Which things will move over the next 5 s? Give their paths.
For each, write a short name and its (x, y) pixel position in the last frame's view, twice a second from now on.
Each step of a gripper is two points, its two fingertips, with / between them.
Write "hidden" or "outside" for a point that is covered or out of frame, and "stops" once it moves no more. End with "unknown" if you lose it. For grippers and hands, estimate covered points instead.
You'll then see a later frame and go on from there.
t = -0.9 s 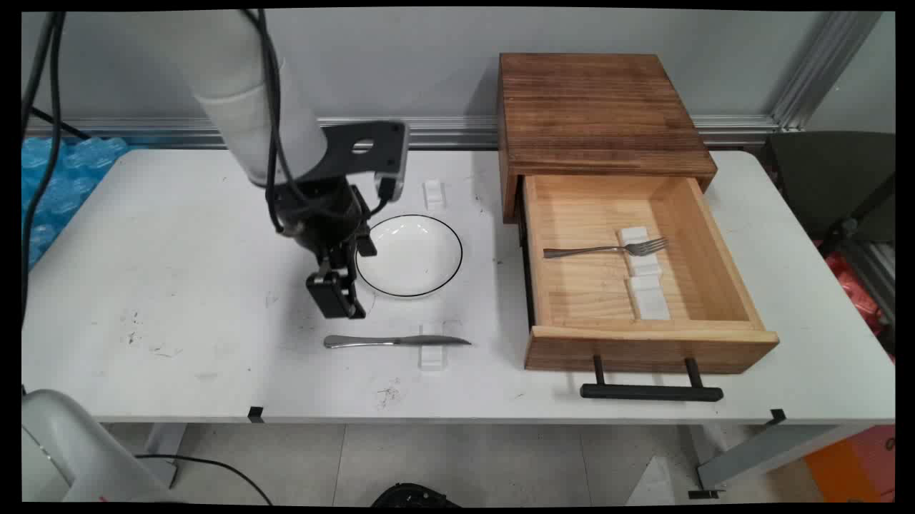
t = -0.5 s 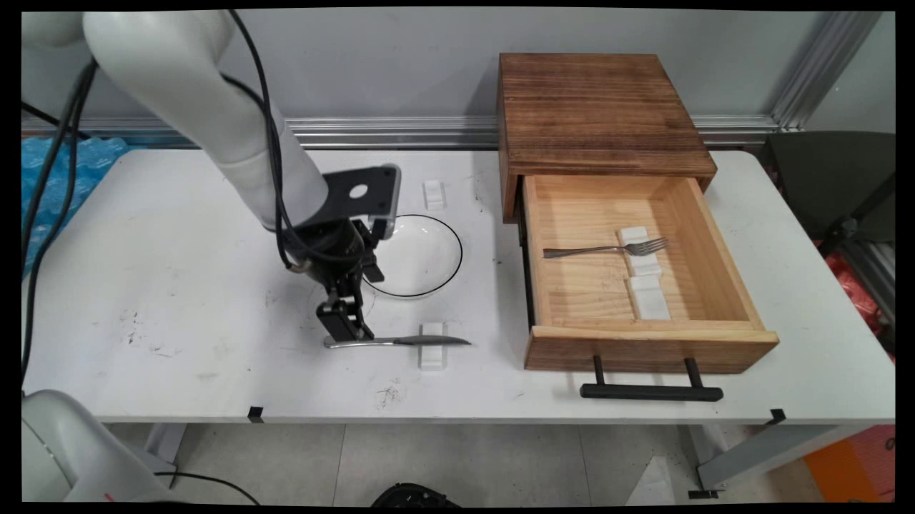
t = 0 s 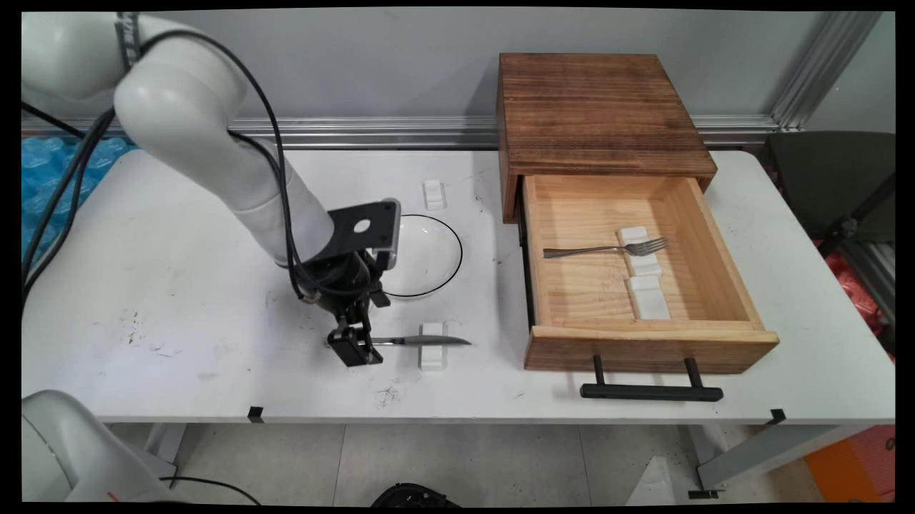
silver table knife: (397, 341) (397, 341) (397, 341) (397, 341) (397, 342) (396, 344) (396, 342) (387, 324) (454, 291) (563, 259) (592, 270)
black robot gripper: (369, 363)/(382, 304) (371, 373)/(382, 316) (374, 375)/(383, 318) (376, 375)/(384, 319) (378, 360)/(382, 334) (379, 351)/(380, 343) (377, 348)/(379, 339) (370, 332)/(371, 322) (446, 299)/(445, 289) (552, 269)/(550, 258) (586, 279)/(584, 268)

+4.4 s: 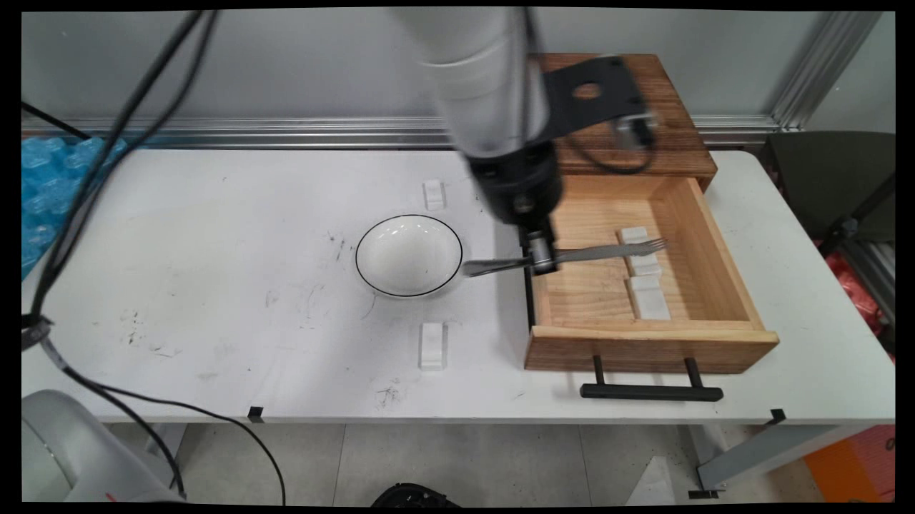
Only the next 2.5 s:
silver table knife: (558, 257) (587, 268) (616, 278) (639, 288) (634, 296) (631, 303)
black robot gripper: (545, 267)/(543, 256) (579, 277)/(578, 266) (613, 286)/(612, 276) (641, 296)/(639, 286) (643, 305)/(640, 290) (645, 311)/(640, 293)

